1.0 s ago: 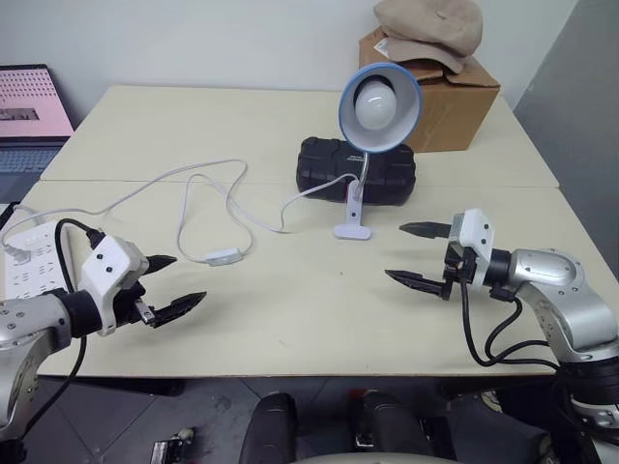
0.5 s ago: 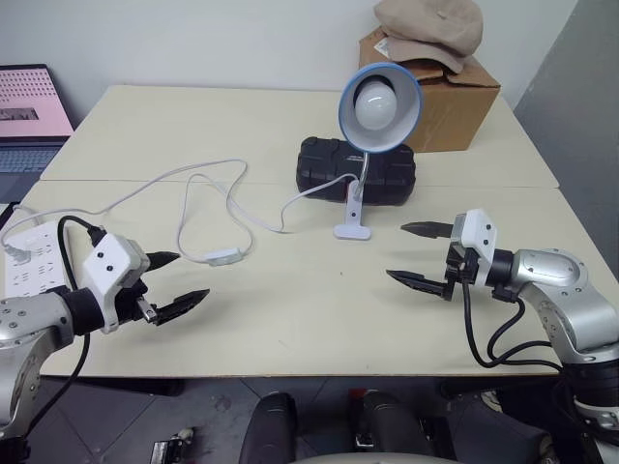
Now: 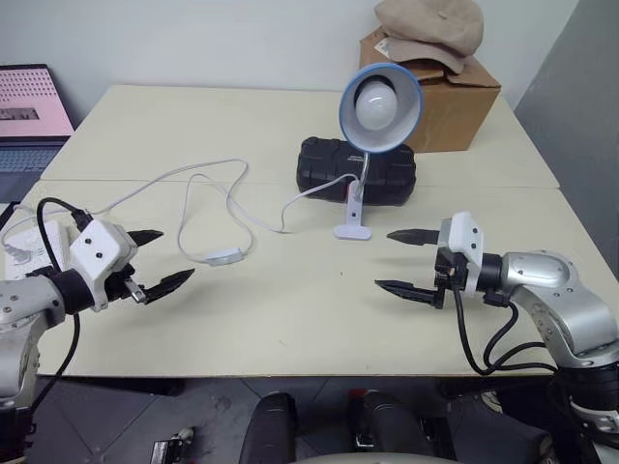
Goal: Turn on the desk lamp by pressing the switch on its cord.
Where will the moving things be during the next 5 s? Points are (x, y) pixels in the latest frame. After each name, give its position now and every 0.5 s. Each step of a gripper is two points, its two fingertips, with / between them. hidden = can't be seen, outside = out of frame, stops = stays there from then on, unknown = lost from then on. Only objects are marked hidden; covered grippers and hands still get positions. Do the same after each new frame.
white cord switch: (223, 256) (227, 255) (237, 257) (247, 259) (269, 258) (287, 261) (305, 263) (310, 264) (312, 263) (308, 267) (302, 268)
left gripper: (163, 233)/(195, 269) (176, 234)/(200, 269) (198, 244)/(216, 270) (221, 254)/(232, 272) (253, 257)/(259, 270) (271, 259)/(276, 272) (289, 262)/(294, 274) (294, 263)/(298, 275) (296, 261)/(300, 273) (291, 264)/(295, 276) (275, 262)/(281, 283)
right gripper: (386, 235)/(374, 281) (367, 244)/(354, 290) (367, 244)/(355, 290) (368, 244)/(355, 290) (372, 242)/(360, 288) (346, 242)/(337, 288) (320, 243)/(314, 289) (312, 251)/(310, 275) (308, 259)/(307, 267) (339, 258)/(335, 287) (356, 252)/(348, 292)

